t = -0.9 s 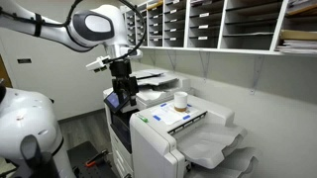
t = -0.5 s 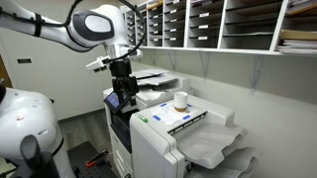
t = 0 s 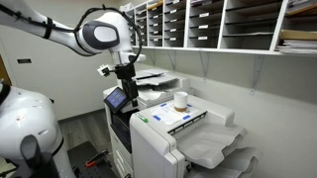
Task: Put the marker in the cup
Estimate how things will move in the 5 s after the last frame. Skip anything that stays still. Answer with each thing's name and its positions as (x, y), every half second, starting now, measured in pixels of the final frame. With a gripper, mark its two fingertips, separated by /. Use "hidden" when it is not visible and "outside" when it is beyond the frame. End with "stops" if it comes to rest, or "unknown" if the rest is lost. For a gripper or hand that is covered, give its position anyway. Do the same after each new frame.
green marker: (142, 118) (142, 118) (142, 118) (142, 118) (142, 118) (143, 117) (144, 112) (161, 102) (174, 93) (178, 88) (180, 96)
gripper: (136, 106)/(130, 101) (139, 112)/(139, 105) (141, 120)/(147, 111) (141, 120)/(149, 112) (141, 123)/(149, 117) (145, 121)/(148, 118) (148, 113)/(150, 111) (164, 100)/(165, 98) (178, 90)/(179, 88) (179, 83)/(180, 81) (184, 83)/(185, 82)

